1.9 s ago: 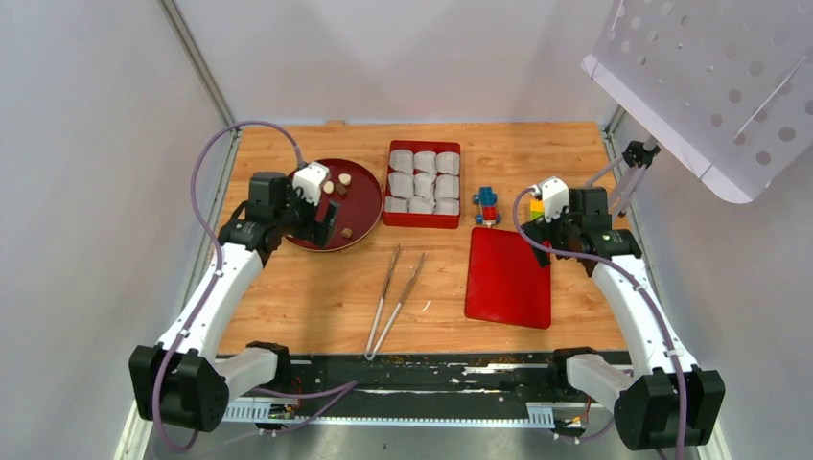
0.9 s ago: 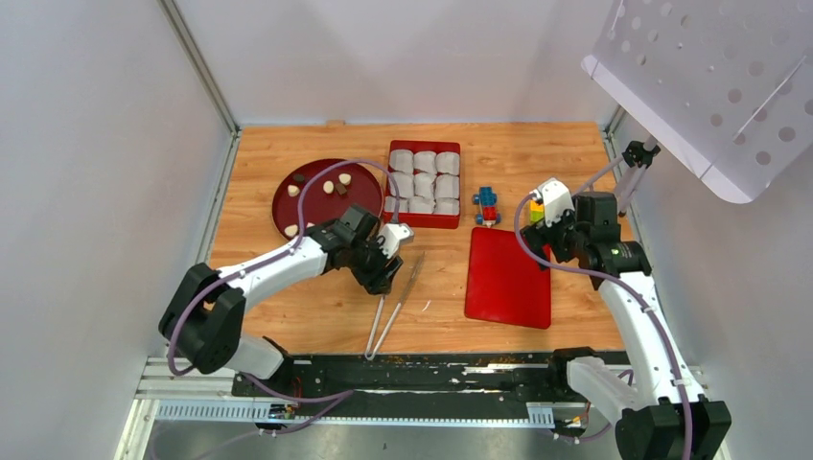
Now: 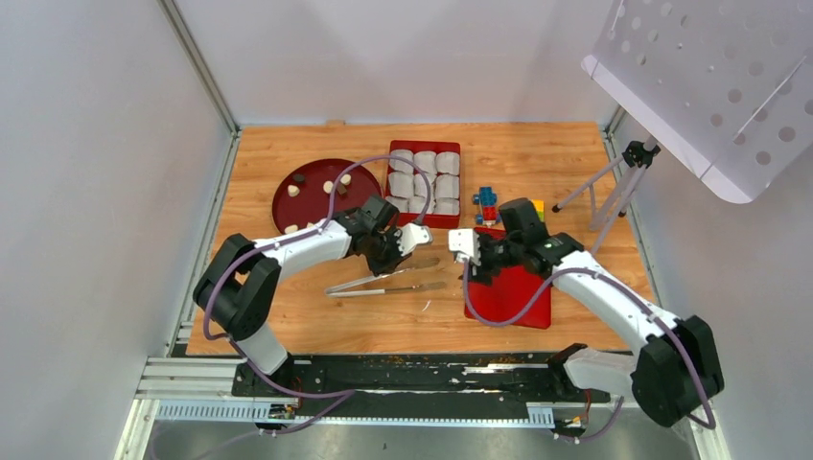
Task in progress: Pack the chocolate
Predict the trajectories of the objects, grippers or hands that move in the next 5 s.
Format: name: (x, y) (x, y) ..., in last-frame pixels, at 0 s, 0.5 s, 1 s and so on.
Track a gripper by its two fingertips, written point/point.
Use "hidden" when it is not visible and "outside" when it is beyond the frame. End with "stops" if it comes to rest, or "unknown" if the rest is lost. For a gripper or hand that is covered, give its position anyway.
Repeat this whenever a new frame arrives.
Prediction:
metal tongs: (385, 280) (385, 280) (385, 280) (379, 275) (371, 244) (367, 236) (366, 229) (366, 225) (366, 225) (359, 223) (343, 220)
robot's left gripper: (392, 270)/(393, 272) (344, 216)/(360, 239) (331, 234)/(351, 253) (356, 235)/(366, 267) (372, 236)/(374, 270) (378, 215)/(381, 250) (384, 220)/(384, 248) (387, 221)/(385, 241) (389, 224)/(387, 244) (389, 230)/(387, 242) (374, 229)/(376, 240)
robot's right gripper: (459, 277)/(458, 254) (437, 285)/(432, 268) (424, 288)/(422, 284) (421, 277)/(421, 277) (412, 257)/(412, 256) (413, 253)/(413, 252) (413, 246)/(413, 245) (413, 246)/(413, 245) (414, 247)/(414, 246) (414, 246)/(415, 239) (451, 231)/(457, 212)

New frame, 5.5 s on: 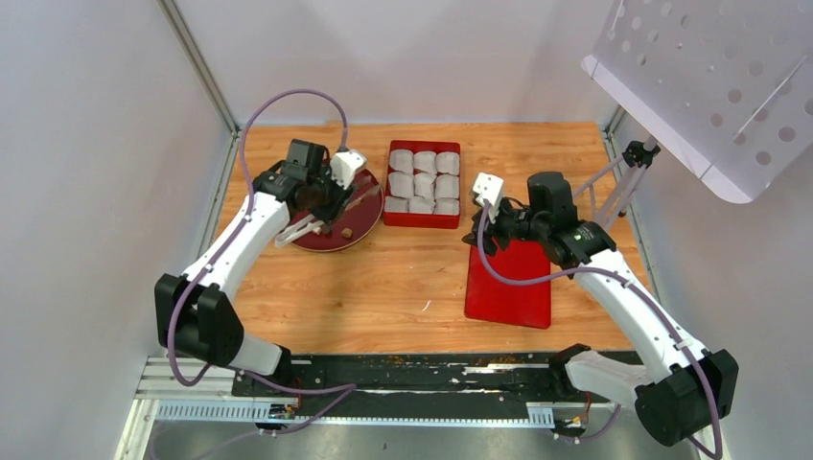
metal tongs: (328, 216) (325, 206) (345, 216) (366, 235) (372, 238) (372, 236) (373, 233) (373, 231) (364, 227) (341, 215) (319, 194)
robot's left gripper: (330, 206)/(341, 215) (315, 188)/(324, 192) (351, 212)/(357, 215) (380, 238)/(384, 241) (388, 235)/(391, 238) (384, 234)/(391, 239) (380, 233)/(386, 240) (383, 232)/(387, 237) (378, 234)/(382, 237) (342, 216)/(350, 223) (318, 192)/(327, 198)
robot's right gripper: (463, 238)/(471, 220) (466, 244)/(474, 226) (449, 231)/(454, 209) (410, 236)/(404, 206) (398, 231)/(393, 213) (395, 226)/(393, 217) (396, 226)/(394, 217) (398, 224)/(396, 215) (415, 241)/(412, 209) (460, 235)/(476, 198) (463, 247)/(480, 212)

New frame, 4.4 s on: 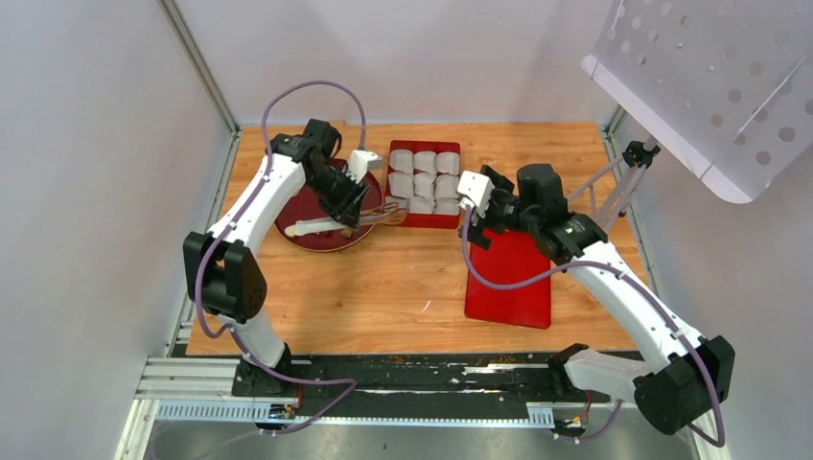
metal tongs: (346, 220) (319, 195) (319, 189) (320, 189) (319, 189) (319, 188) (319, 186) (330, 170) (343, 157) (358, 161) (368, 162)
round white chocolate: hidden (344, 179) (344, 179) (344, 179) (344, 179) (344, 179) (344, 178) (362, 157) (379, 141) (389, 147) (396, 151)
robot's left gripper: (350, 221)/(357, 228) (319, 195)/(328, 201) (317, 189)/(327, 194) (315, 183)/(327, 189) (317, 187)/(329, 192) (315, 186)/(327, 191) (314, 187)/(326, 192) (319, 182)/(329, 186) (349, 156)/(358, 160) (364, 162)/(373, 167) (372, 163)/(381, 168)
robot's right gripper: (459, 230)/(473, 191) (463, 247)/(480, 211) (463, 251)/(480, 216) (464, 252)/(481, 218) (464, 252)/(481, 217) (464, 256)/(481, 222) (464, 258)/(481, 224) (466, 257)/(483, 223) (467, 260)/(483, 226) (471, 258)/(489, 225) (472, 260)/(490, 227)

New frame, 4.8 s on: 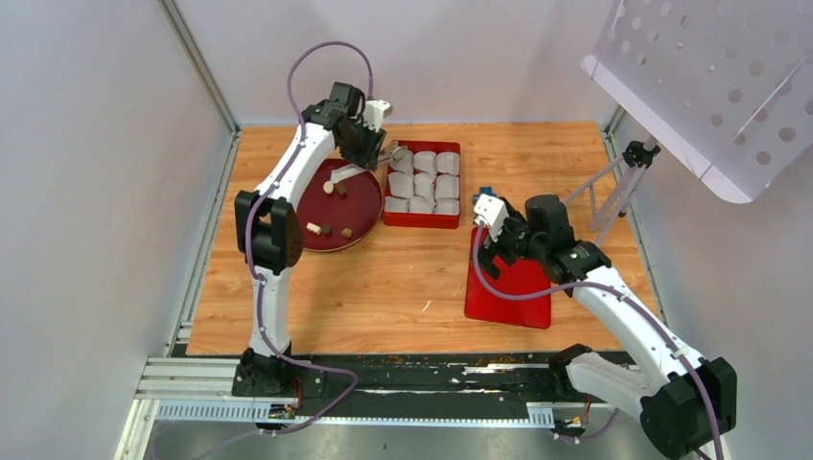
metal tongs: (366, 163) (370, 162) (373, 161) (372, 160) (346, 158) (323, 174) (303, 188) (306, 188) (306, 189) (330, 170) (373, 157)
cream white chocolate: (328, 187) (328, 187) (328, 187) (328, 187) (328, 187) (328, 187) (328, 187) (328, 187) (328, 186) (359, 160) (407, 145)
robot's left gripper: (368, 164)/(377, 169) (373, 164)/(382, 169) (374, 163)/(383, 168) (374, 160)/(384, 166) (350, 159)/(357, 164) (307, 193)/(320, 199) (297, 189)/(311, 194) (300, 189)/(313, 193) (303, 191)/(313, 194) (313, 169)/(323, 172) (380, 154)/(388, 158)

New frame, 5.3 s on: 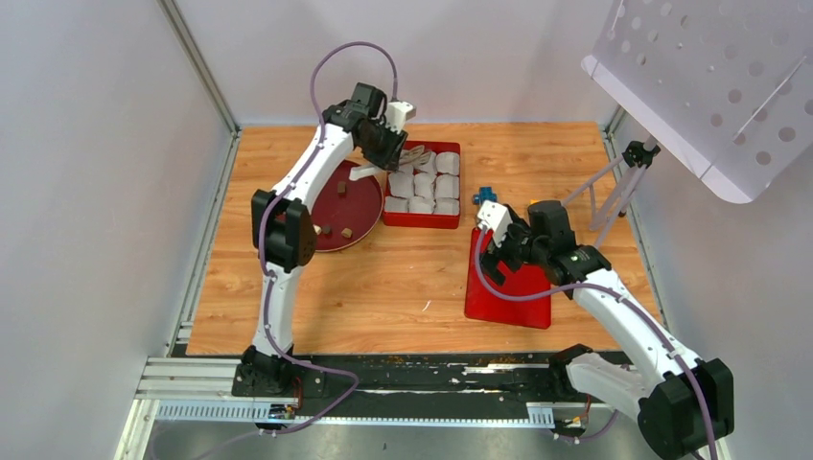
metal tongs: (390, 164) (395, 164) (395, 163) (374, 159) (316, 195) (321, 196) (322, 196) (324, 196) (334, 180) (397, 160) (415, 165)
square brown chocolate: (342, 189) (342, 189) (342, 189) (342, 189) (342, 189) (342, 189) (342, 188) (343, 186) (359, 167) (431, 143) (446, 151)
robot's left gripper: (389, 165)/(397, 169) (392, 165)/(400, 170) (393, 163)/(404, 169) (371, 150)/(378, 155) (315, 201)/(327, 203) (319, 193)/(333, 195) (319, 189)/(333, 191) (320, 198)/(333, 199) (336, 182)/(344, 183) (397, 161)/(404, 164) (415, 166)/(422, 170)

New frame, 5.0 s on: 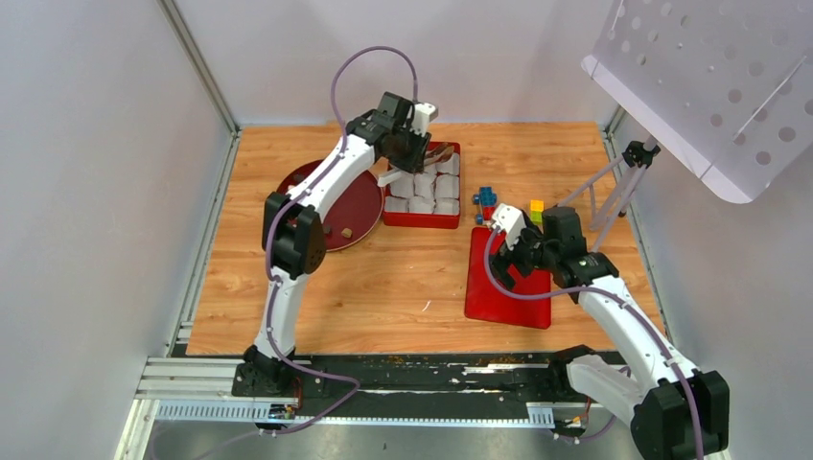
metal tongs: (415, 165) (418, 168) (421, 172) (418, 161) (367, 183) (327, 225) (319, 230) (316, 230) (324, 207) (342, 187) (360, 184)
round caramel chocolate: (347, 233) (347, 233) (347, 233) (347, 233) (347, 233) (347, 232) (347, 231) (349, 225) (360, 196) (378, 175) (395, 173)
robot's left gripper: (415, 167)/(422, 170) (418, 173)/(425, 177) (421, 171)/(429, 176) (421, 162)/(430, 168) (361, 170)/(369, 176) (320, 224)/(331, 232) (309, 232)/(321, 239) (313, 238)/(322, 243) (321, 202)/(330, 207) (345, 187)/(353, 191) (360, 182)/(368, 186)

